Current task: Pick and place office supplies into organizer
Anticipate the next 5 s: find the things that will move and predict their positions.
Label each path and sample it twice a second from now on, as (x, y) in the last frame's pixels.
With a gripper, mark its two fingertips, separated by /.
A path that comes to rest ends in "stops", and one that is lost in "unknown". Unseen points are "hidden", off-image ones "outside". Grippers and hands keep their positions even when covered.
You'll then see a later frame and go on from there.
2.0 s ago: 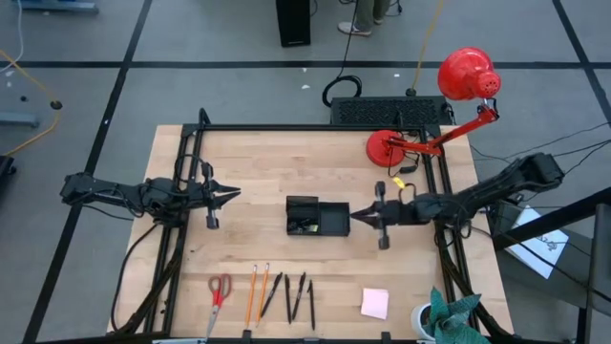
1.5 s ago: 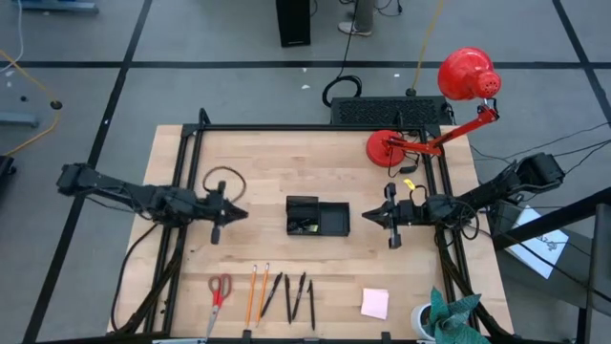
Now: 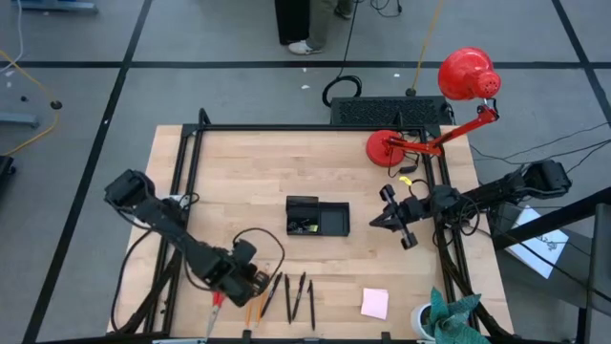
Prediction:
orange pencil: (251, 296) (251, 296) (251, 296) (251, 296) (251, 296) (251, 296) (244, 294) (239, 293) hidden hidden hidden
robot's left gripper: (255, 270)/(257, 271) (249, 277)/(251, 278) (255, 280)/(259, 282) (247, 275)/(260, 281) (246, 272)/(260, 279) (247, 273)/(254, 277) (251, 272)/(253, 274) (267, 265)/(268, 266) (281, 238)/(282, 240) (319, 222)/(319, 225) (329, 197)/(329, 200)

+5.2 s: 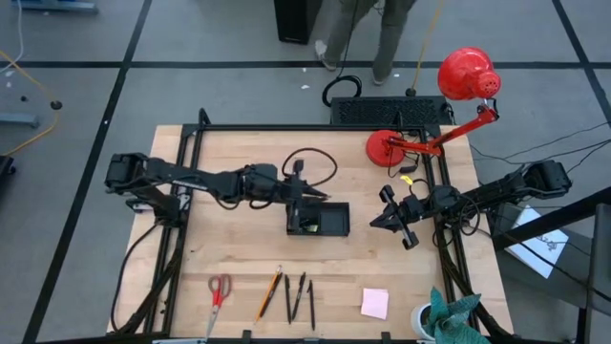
robot's left gripper: (327, 195)/(327, 197) (315, 192)/(315, 194) (316, 192)/(316, 193) (319, 198)/(319, 200) (316, 191)/(316, 198) (274, 196)/(277, 206) (266, 248)/(269, 253) (282, 261)/(285, 266) (277, 268)/(281, 272) (275, 271)/(279, 275) (268, 272)/(271, 277)

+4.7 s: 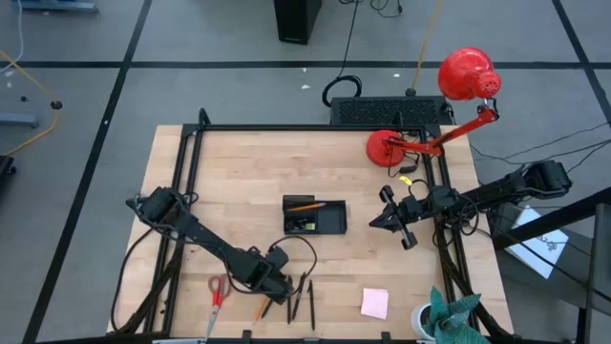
robot's left gripper: (275, 271)/(279, 275) (267, 275)/(270, 280) (268, 275)/(271, 280) (271, 276)/(271, 277) (282, 261)/(283, 261) (303, 233)/(304, 234) (328, 214)/(329, 216) (319, 194)/(320, 195) (309, 196)/(309, 197) (311, 196)/(311, 198) (312, 194)/(313, 202)

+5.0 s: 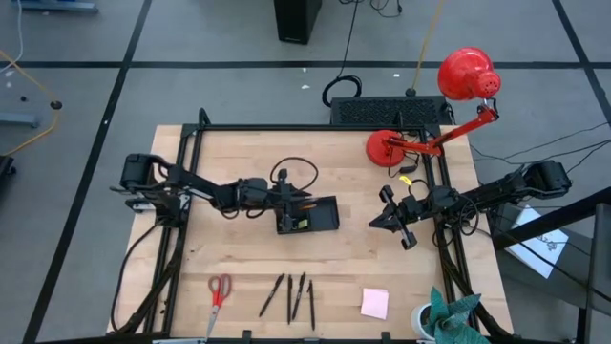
robot's left gripper: (312, 194)/(313, 202) (302, 224)/(302, 229) (293, 237)/(293, 238) (290, 231)/(290, 232) (281, 254)/(281, 255) (268, 285)/(268, 285) (277, 281)/(279, 284) (277, 272)/(285, 283) (274, 276)/(281, 287) (273, 280)/(276, 287) (279, 277)/(279, 279)

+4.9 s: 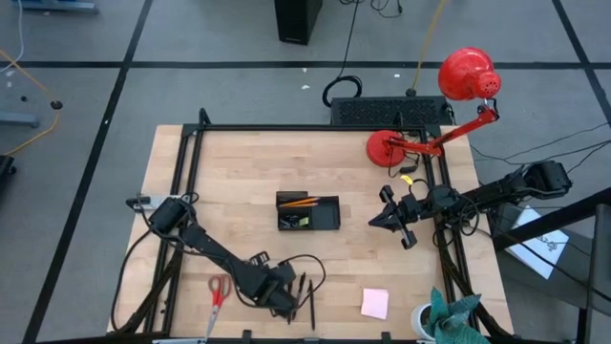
robot's left gripper: (277, 280)/(277, 281) (297, 233)/(297, 234) (310, 209)/(310, 210) (305, 192)/(305, 194) (299, 195)/(299, 196) (304, 195)/(305, 200) (302, 190)/(303, 200) (286, 222)/(287, 226) (282, 277)/(283, 277) (295, 285)/(295, 286) (289, 299)/(289, 299)

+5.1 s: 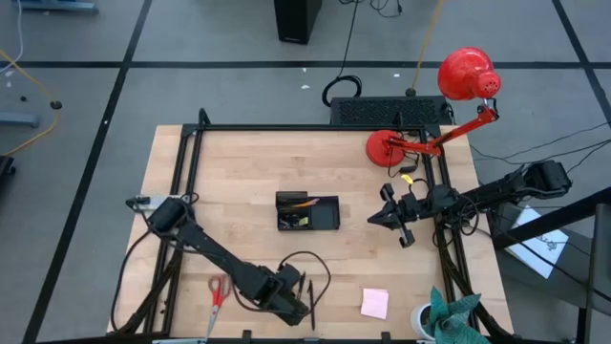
black pen: hidden (289, 299) (288, 299) hidden hidden (290, 283) (296, 263) hidden hidden hidden hidden
robot's left gripper: (290, 297)/(290, 297) (286, 289)/(293, 296) (284, 289)/(291, 296) (276, 290)/(278, 294) (283, 289)/(284, 290) (290, 280)/(290, 280) (301, 261)/(301, 262) (310, 235)/(310, 237) (309, 189)/(310, 190) (306, 196)/(306, 196) (312, 199)/(312, 199)

